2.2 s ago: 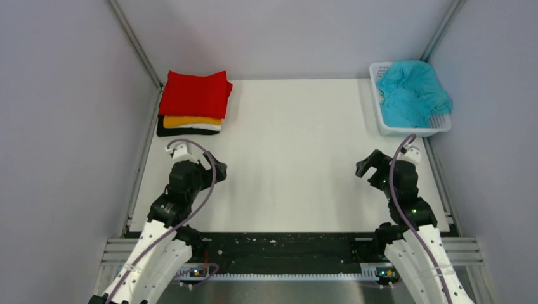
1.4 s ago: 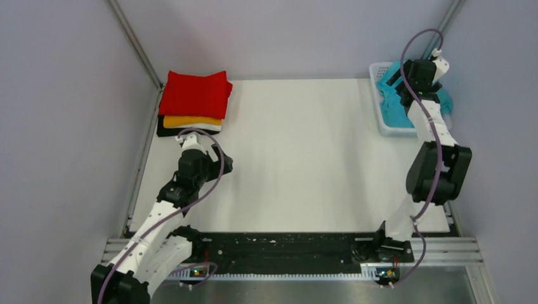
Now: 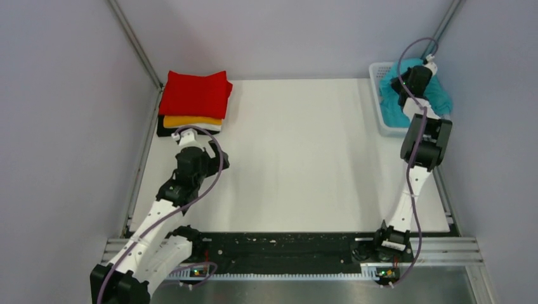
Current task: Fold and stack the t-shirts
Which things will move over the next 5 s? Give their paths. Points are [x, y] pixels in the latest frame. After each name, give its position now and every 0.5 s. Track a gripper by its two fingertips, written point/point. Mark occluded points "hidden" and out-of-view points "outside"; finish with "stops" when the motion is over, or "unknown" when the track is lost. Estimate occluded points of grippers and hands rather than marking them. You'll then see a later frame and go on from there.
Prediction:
turquoise t-shirt: [412, 92] [409, 59] [343, 119] [288, 177] [289, 179] [290, 179] [294, 169] [299, 156] [299, 145] [300, 153] [303, 165]
robot's left gripper: [204, 163]/[226, 155] [203, 164]/[224, 156] [203, 168]/[222, 160] [210, 177]/[229, 167] [234, 195]/[248, 188] [252, 194]/[252, 194] [239, 177]/[239, 177] [211, 144]/[211, 144] [157, 124]/[157, 124] [138, 90]/[138, 90] [198, 113]/[218, 106]
robot's right gripper: [392, 80]/[393, 80] outside outside [323, 123]/[323, 123] [353, 150]/[370, 160] [335, 167]/[355, 172] [342, 163]/[344, 164] [367, 128]/[367, 128] [409, 97]/[409, 97] [427, 83]/[427, 83] [326, 107]/[341, 108]

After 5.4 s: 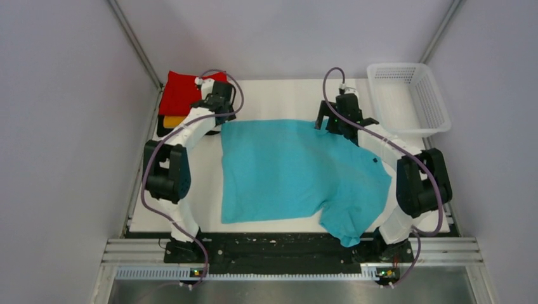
turquoise t-shirt: [304, 174] [304, 174] [304, 173] [303, 168] [306, 167] [307, 164] [310, 154] stops
robot's left gripper: [202, 125]/[224, 117] [237, 156]/[258, 149] [240, 168]/[260, 161] [237, 168]/[257, 161] [233, 161]/[254, 154] [242, 147]/[263, 141] [250, 119]/[269, 113] [246, 136]/[267, 130] [212, 184]/[232, 173] [226, 169]/[227, 169] [219, 182]/[219, 182]
robot's right gripper: [317, 123]/[339, 128] [317, 130]/[336, 136] [309, 114]/[328, 120] [313, 72]/[333, 76] [332, 130]/[355, 134] [336, 155]/[358, 161] [342, 140]/[363, 148] [336, 143]/[359, 149] [339, 175]/[361, 181] [339, 180]/[362, 187] [327, 199]/[351, 201]

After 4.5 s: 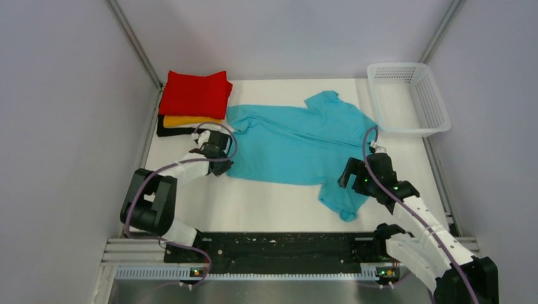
turquoise t-shirt: [309, 151] [306, 154] [302, 158] [299, 163] [297, 163] [296, 155] [296, 151] [297, 150] [298, 150] [298, 151] [302, 173]
robot's left gripper: [227, 169]/[227, 169] [217, 183]/[217, 183] [213, 195]/[213, 195] [211, 200]/[211, 200] [210, 200]/[210, 200] [210, 175]/[210, 175] [215, 162]/[215, 162] [209, 157]/[219, 147] [206, 157]/[223, 140] [231, 169]/[249, 157] [229, 192]/[247, 179]
robot's right gripper: [339, 181]/[362, 188] [328, 202]/[351, 204] [334, 227]/[352, 227] [343, 241]/[343, 241] [339, 218]/[339, 218] [341, 174]/[341, 174] [341, 157]/[341, 157] [337, 142]/[344, 143] [332, 149]/[355, 155] [325, 165]/[345, 172] [329, 198]/[349, 207]

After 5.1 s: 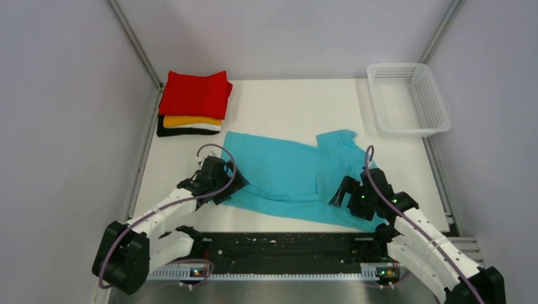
turquoise t-shirt: [303, 179] [300, 183] [297, 185] [293, 187] [293, 187] [293, 188] [292, 192] [291, 197] [290, 198] [290, 198] [289, 188]
robot's left gripper: [230, 197]/[248, 184] [220, 214]/[238, 198] [208, 173]/[228, 159] [209, 151]/[222, 143] [218, 145]/[218, 145] [216, 149]/[216, 149] [214, 163]/[214, 163] [204, 166]/[204, 166] [195, 175]/[204, 168] [210, 170]/[230, 156] [232, 185]/[252, 174]
robot's right gripper: [330, 203]/[351, 212] [332, 180]/[354, 188] [321, 136]/[345, 140] [324, 127]/[344, 130] [328, 130]/[339, 131] [331, 134]/[331, 134] [329, 155]/[329, 155] [343, 174]/[343, 174] [331, 201]/[345, 200] [324, 193]/[348, 197] [320, 163]/[339, 173]

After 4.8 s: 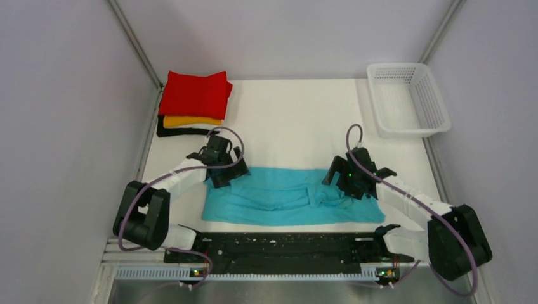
turquoise t-shirt: [290, 197] [288, 170] [291, 156] [291, 153] [291, 153] [291, 156] [291, 159] [292, 163] [294, 148] [295, 140] [294, 137]
robot's left gripper: [230, 184]/[250, 174] [246, 209]/[264, 197] [285, 211]/[305, 203] [269, 203]/[291, 196] [237, 214]/[254, 209] [252, 211]/[257, 210] [258, 217]/[258, 217] [261, 215]/[261, 215] [272, 161]/[272, 161] [270, 141]/[270, 141] [269, 136]/[271, 135]
robot's right gripper: [324, 183]/[345, 193] [303, 117]/[321, 123] [277, 96]/[289, 101] [291, 86]/[310, 89] [301, 184]/[322, 182] [301, 217]/[315, 218] [307, 223]/[307, 223] [311, 224]/[311, 224] [318, 176]/[319, 176] [319, 153]/[319, 154] [317, 144]/[318, 144]

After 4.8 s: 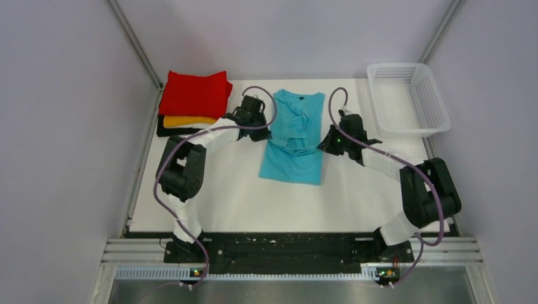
turquoise t-shirt: [294, 138] [294, 137] [294, 137] [294, 137] [294, 137] [295, 137] [296, 136] [296, 141] [295, 159] [294, 167] [296, 160]
robot's left gripper: [271, 137]/[271, 137] [263, 140]/[278, 134] [248, 155]/[268, 147] [234, 191]/[254, 182] [232, 196]/[252, 187] [252, 181]/[264, 176] [267, 174]/[267, 174] [267, 173]/[267, 173] [254, 202]/[254, 202] [250, 186]/[250, 186] [262, 138]/[262, 138]
robot's right gripper: [319, 147]/[319, 147] [311, 142]/[324, 146] [314, 152]/[333, 157] [273, 152]/[289, 152] [265, 126]/[282, 127] [307, 162]/[328, 164] [315, 181]/[331, 184] [312, 182]/[315, 183] [313, 209]/[313, 209] [320, 199]/[320, 199] [335, 156]/[335, 156]

